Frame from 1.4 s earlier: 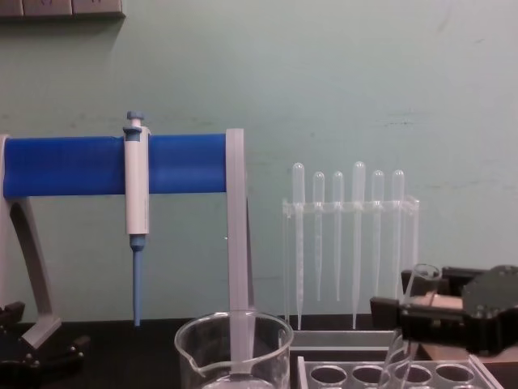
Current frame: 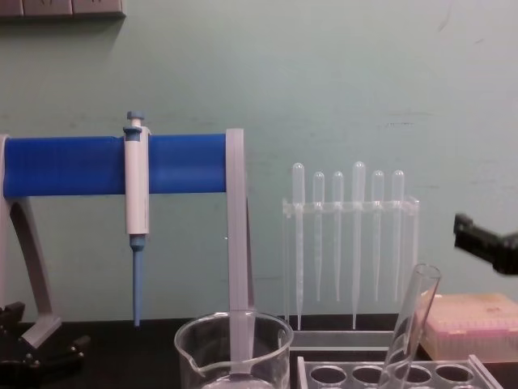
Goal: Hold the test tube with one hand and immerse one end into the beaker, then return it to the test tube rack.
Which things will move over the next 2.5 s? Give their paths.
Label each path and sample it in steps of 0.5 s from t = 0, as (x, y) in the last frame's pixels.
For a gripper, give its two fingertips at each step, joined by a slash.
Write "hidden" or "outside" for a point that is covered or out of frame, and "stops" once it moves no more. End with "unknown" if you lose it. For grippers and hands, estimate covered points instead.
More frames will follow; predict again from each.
robot's right gripper: (459, 225)/outside (447, 258)/outside stops

